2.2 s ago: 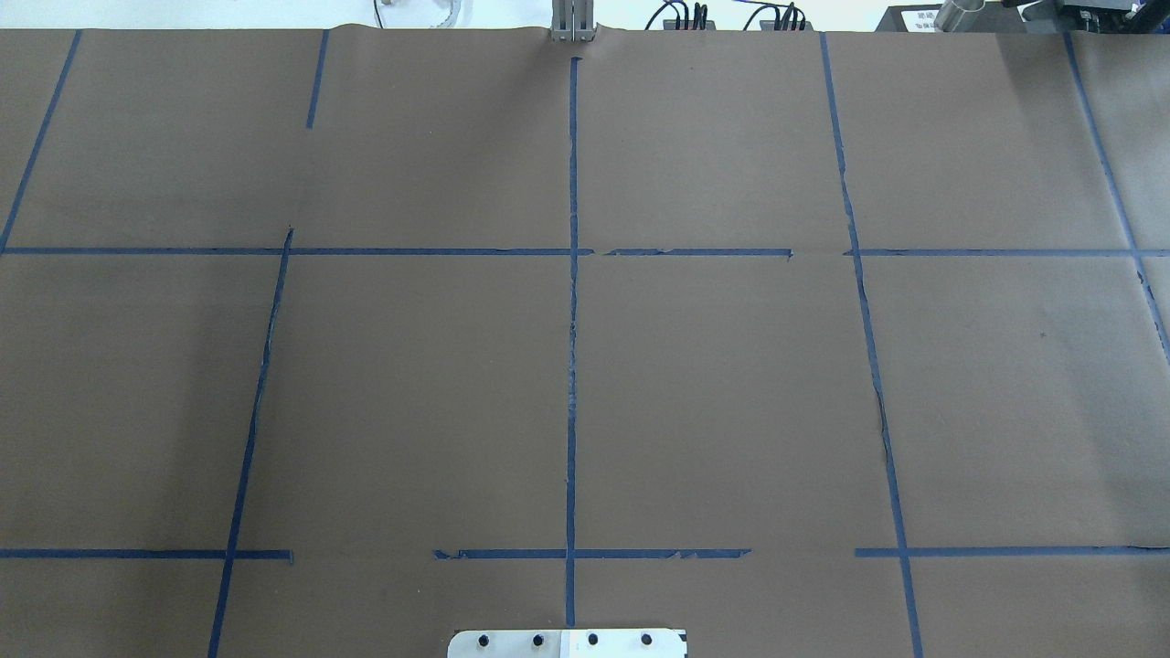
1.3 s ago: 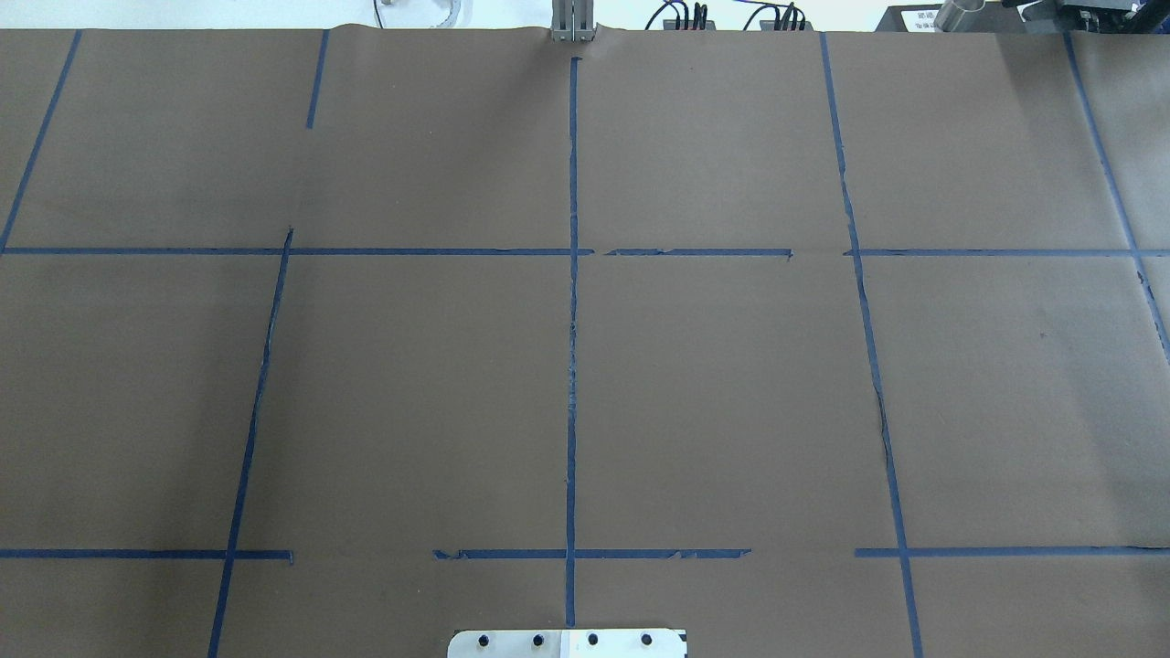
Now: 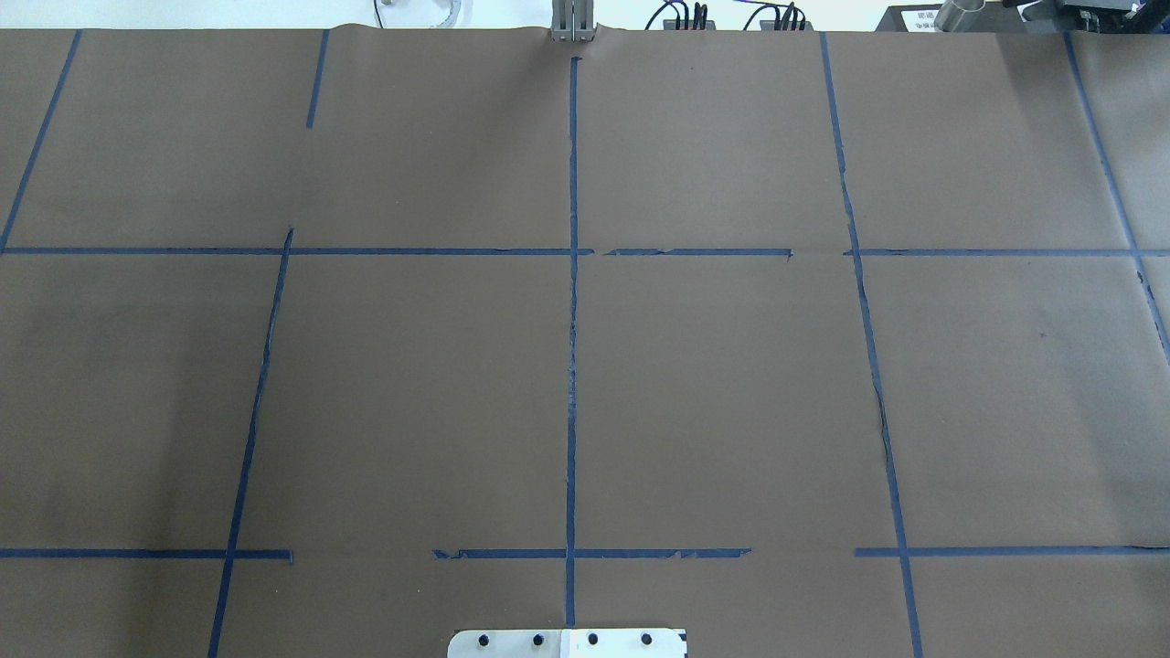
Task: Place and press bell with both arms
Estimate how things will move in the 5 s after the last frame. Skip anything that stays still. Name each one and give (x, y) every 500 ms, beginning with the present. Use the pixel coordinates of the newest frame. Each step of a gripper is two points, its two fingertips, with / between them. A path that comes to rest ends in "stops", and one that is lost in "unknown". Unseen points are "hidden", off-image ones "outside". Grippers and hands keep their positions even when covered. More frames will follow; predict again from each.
light blue desk bell: hidden hidden hidden hidden hidden hidden hidden hidden hidden (80, 387) (192, 356)
robot's left gripper: outside outside outside outside outside outside outside outside outside (28, 425)/(71, 431) (178, 329)/(224, 328)

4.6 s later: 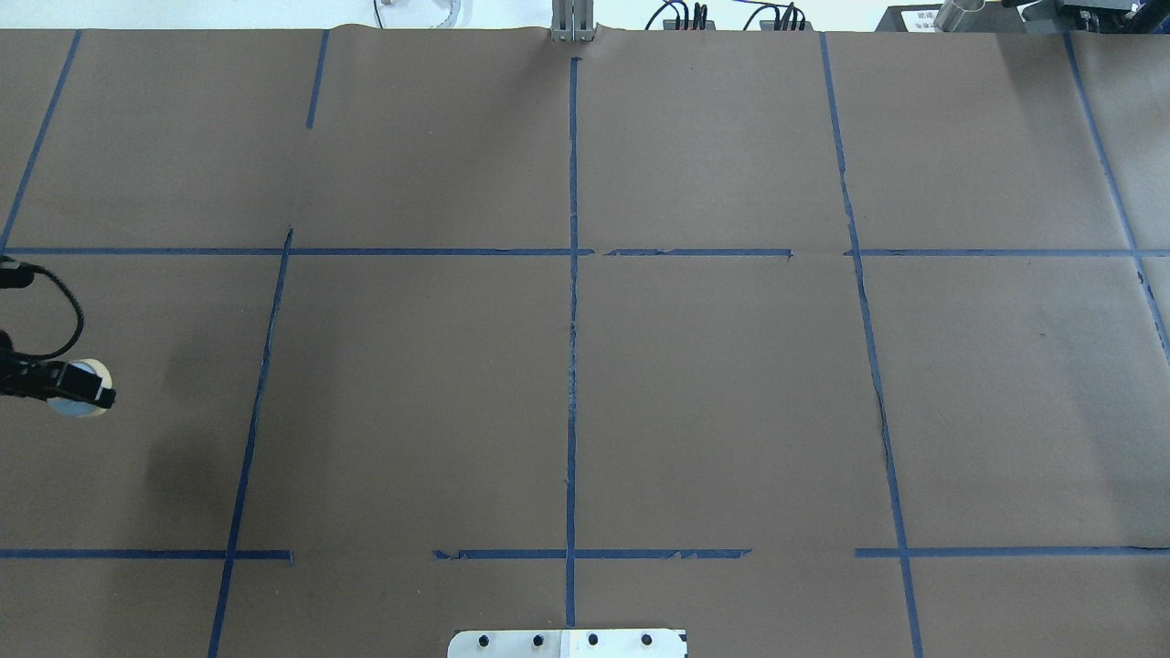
light blue desk bell: (80, 387) (237, 343) (394, 299) (543, 258) (569, 250) (581, 246) stops
robot's left gripper: (73, 395)/(116, 398) (230, 317)/(277, 315) (405, 292)/(454, 282) (523, 269)/(567, 257) (553, 261)/(596, 249) (546, 256)/(607, 239) (533, 229)/(597, 212) (425, 225)/(492, 219) (226, 216)/(294, 228) outside/(43, 223) outside
robot's right gripper: outside outside outside outside outside outside outside outside outside (972, 251)/(1038, 237) (788, 262)/(857, 247)

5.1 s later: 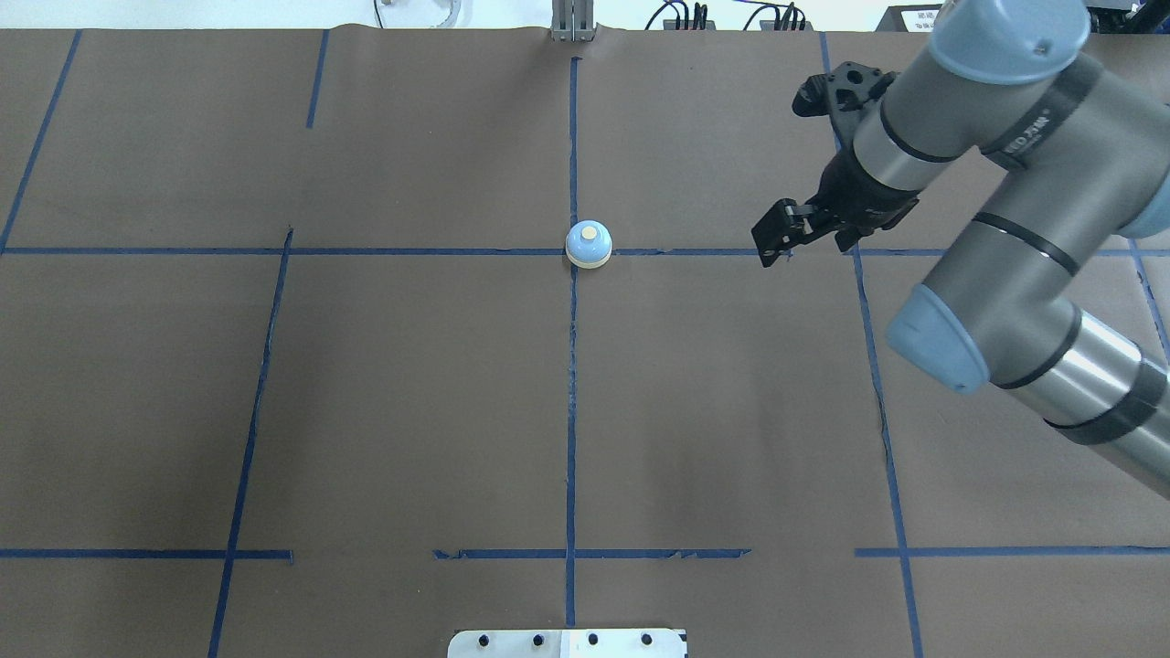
robot's right gripper: (765, 258)/(834, 245) (617, 226)/(683, 222) (568, 210)/(604, 210) (587, 224)/(587, 224) (590, 229)/(590, 229) (590, 237)/(590, 237) (575, 218)/(576, 218) (575, 179)/(617, 181) (706, 166)/(774, 164) (917, 204)/(983, 183) (1138, 263)/outside

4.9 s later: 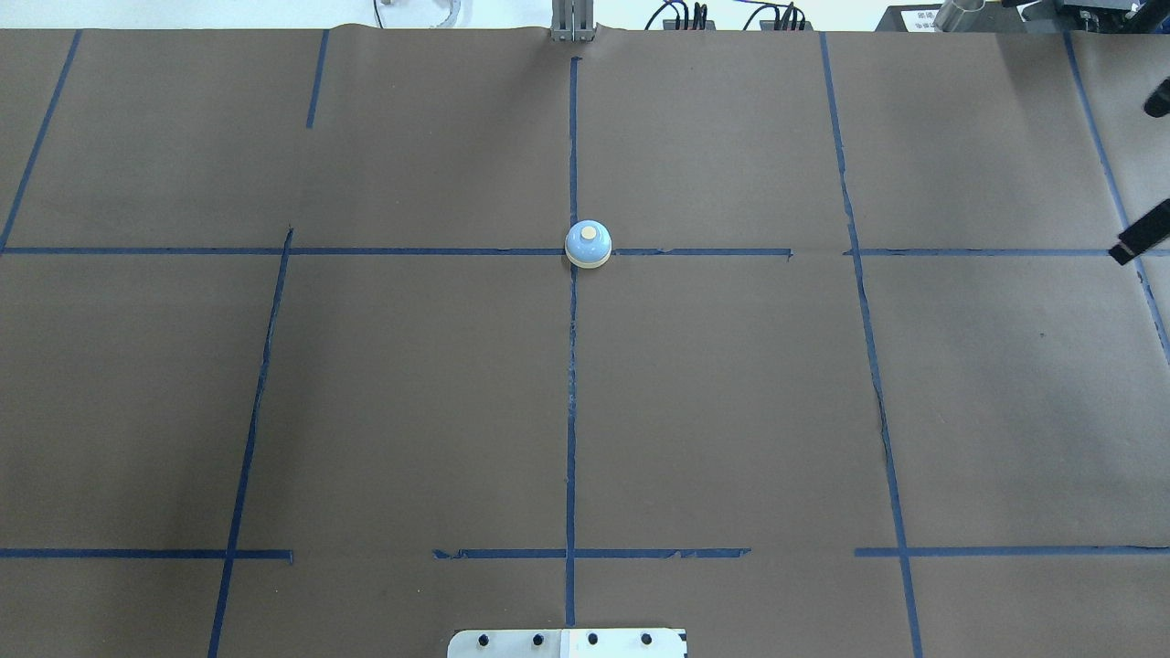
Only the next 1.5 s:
robot's right gripper: (1111, 256)/outside outside outside outside

